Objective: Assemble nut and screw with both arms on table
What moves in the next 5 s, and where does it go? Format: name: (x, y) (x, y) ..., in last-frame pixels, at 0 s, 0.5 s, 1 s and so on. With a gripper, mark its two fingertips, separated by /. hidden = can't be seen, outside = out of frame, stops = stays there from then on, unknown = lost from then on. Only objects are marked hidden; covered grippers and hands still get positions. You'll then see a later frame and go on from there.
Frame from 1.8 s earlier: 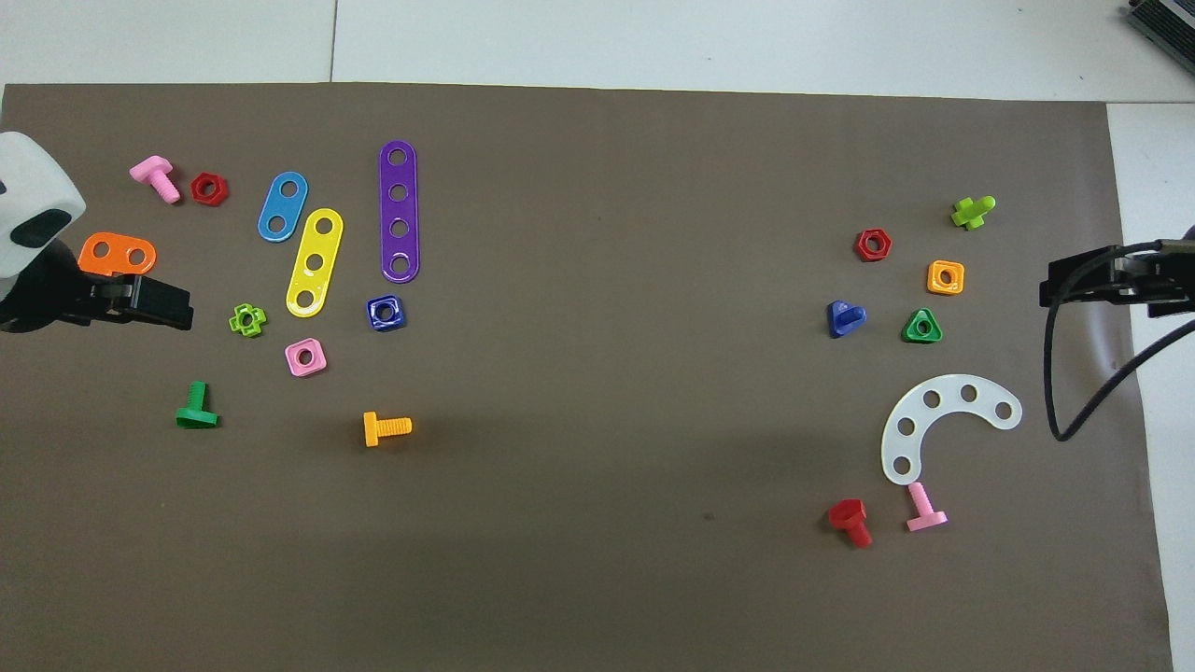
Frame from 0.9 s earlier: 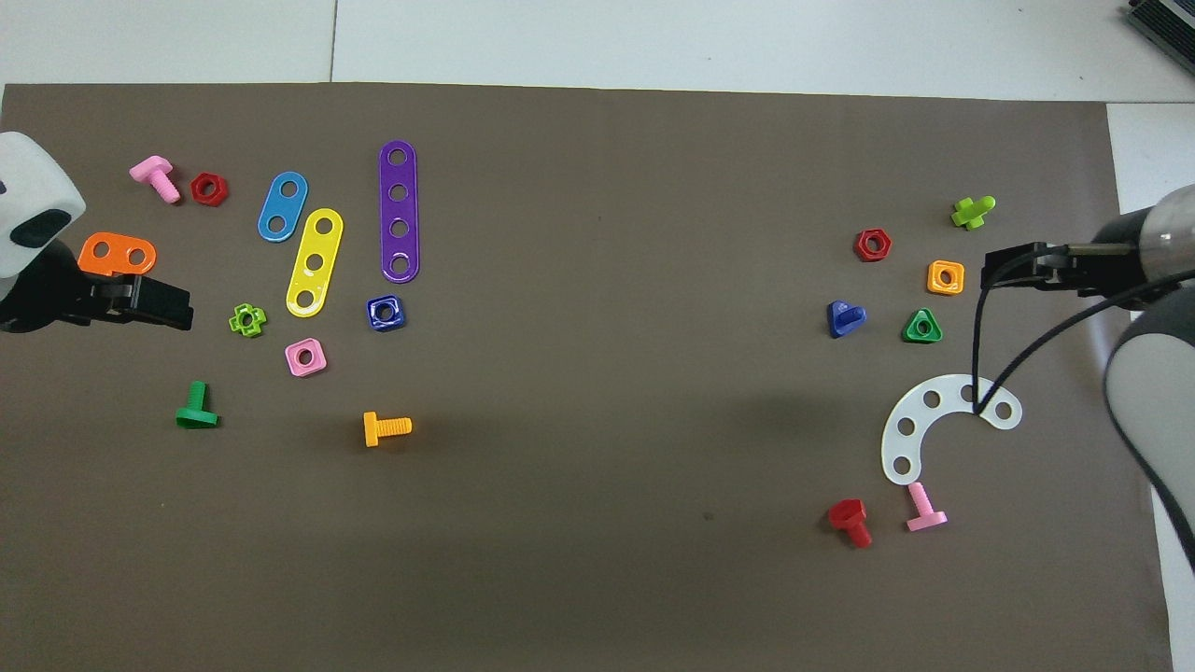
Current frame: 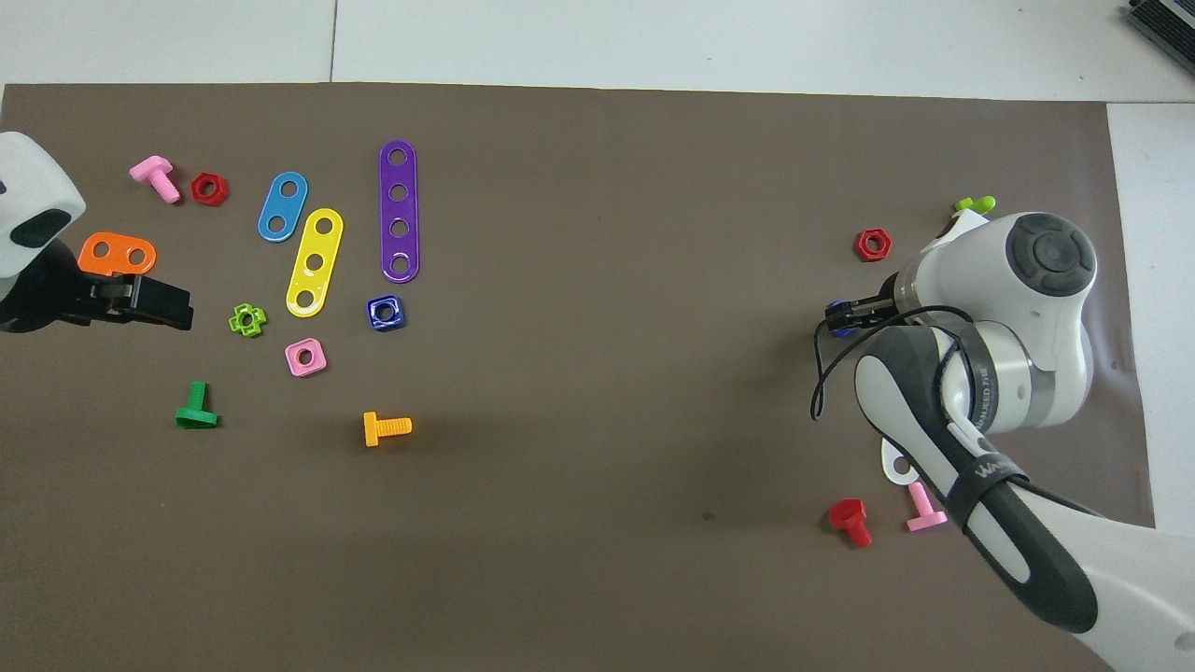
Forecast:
blue triangular-head screw: (846, 319) (846, 319) (846, 319) (846, 319) (846, 319) (842, 274) (693, 273) hidden hidden hidden hidden
robot's left gripper: (180, 316)/(83, 312) (180, 316)/(83, 312) (180, 316)/(83, 312) (180, 316)/(83, 312) (180, 316)/(83, 312) (180, 316)/(83, 312) (180, 316)/(83, 312) (180, 316)/(83, 312) (180, 316)/(83, 313) (191, 310)/(96, 310) (235, 296)/(145, 301)
robot's right gripper: (893, 320)/(839, 328) (882, 316)/(838, 322) (873, 320)/(839, 325) (866, 321)/(837, 325) (858, 319)/(845, 321) (864, 271)/(850, 272) (708, 280)/(693, 279) (593, 323)/(579, 321) (576, 326)/(562, 325) (584, 328)/(552, 325) (653, 291)/(581, 273)

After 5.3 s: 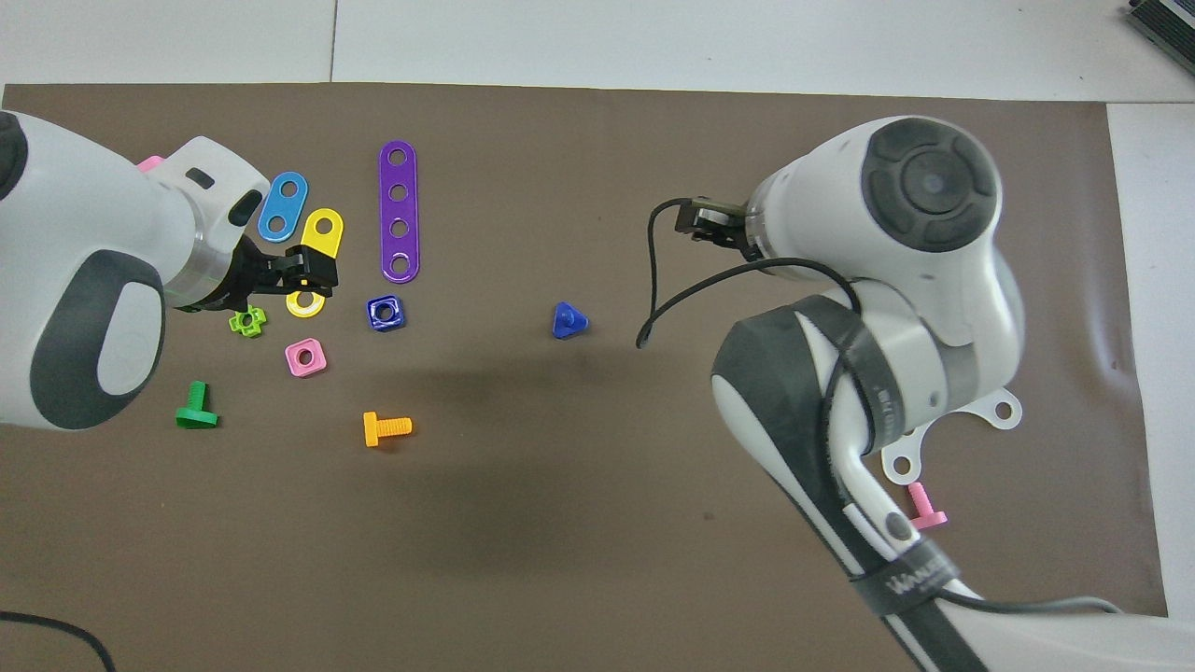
blue square nut: (386, 314) (386, 314) (386, 314) (386, 314) (386, 314) (385, 314) (398, 295) (411, 282) hidden hidden hidden
robot's left gripper: (321, 284)/(242, 299) (384, 296)/(317, 316) (403, 300)/(345, 317) (410, 305)/(361, 318) (406, 310)/(365, 321) (398, 315)/(367, 322) (406, 287)/(374, 295) (480, 273)/(447, 279) (543, 276)/(509, 283) (575, 287)/(541, 294) (579, 297)/(546, 303)
robot's right gripper: (775, 259)/(697, 236) (978, 274)/(888, 254) (1135, 307)/(1037, 293) (1171, 307)/(1066, 295) (1153, 308)/(1052, 297) (1147, 312)/(1047, 302) (1140, 313)/(1041, 302) (1141, 316)/(1042, 305) (1143, 318)/(1044, 307) (1138, 319)/(1039, 308) (1158, 323)/(1056, 311)

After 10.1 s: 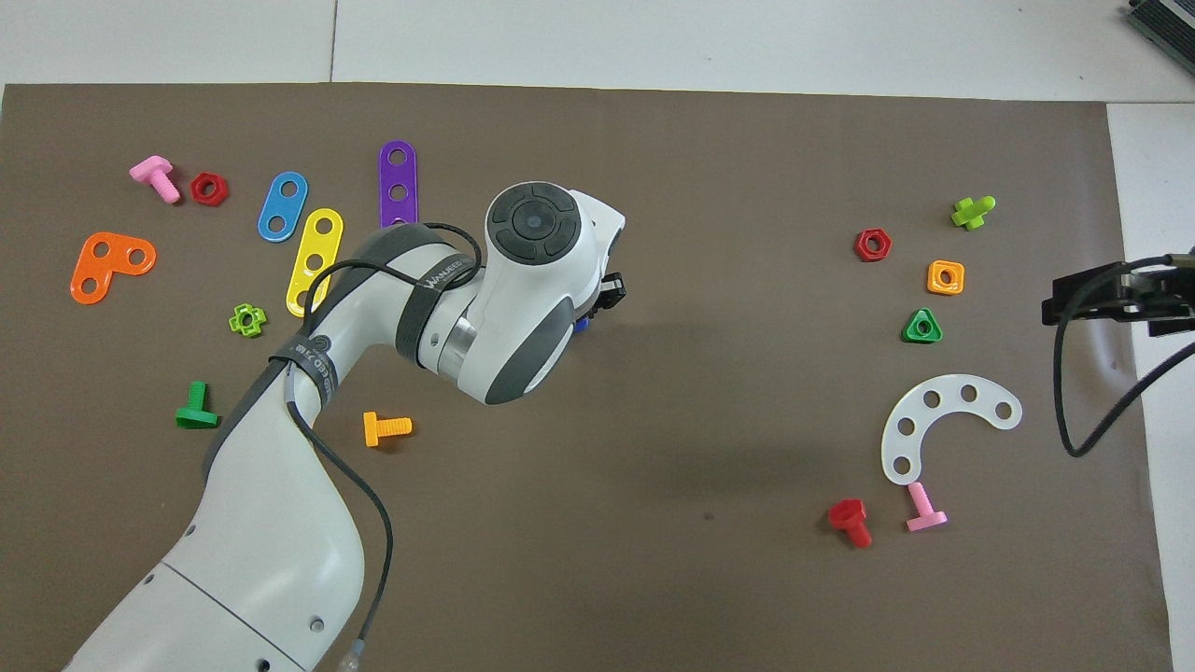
robot's left gripper: (586, 308)/(554, 317) (582, 304)/(550, 314) (576, 306)/(544, 316) (575, 308)/(544, 317) (578, 307)/(546, 318) (583, 313)/(551, 324) (584, 319)/(553, 330) (584, 323)/(554, 333) (602, 314)/(539, 335) (473, 220)/(402, 250) (213, 233)/(123, 245)

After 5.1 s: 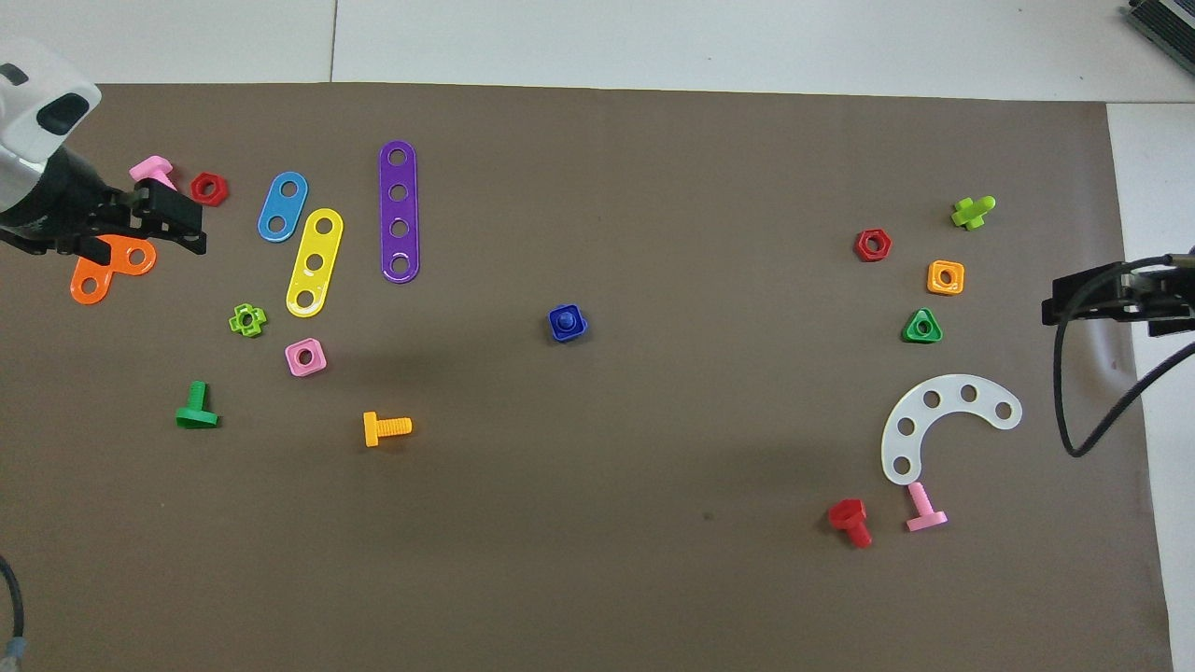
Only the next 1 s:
robot's left gripper: (195, 241)/(104, 252) (160, 296)/(58, 307) (161, 310)/(56, 318)

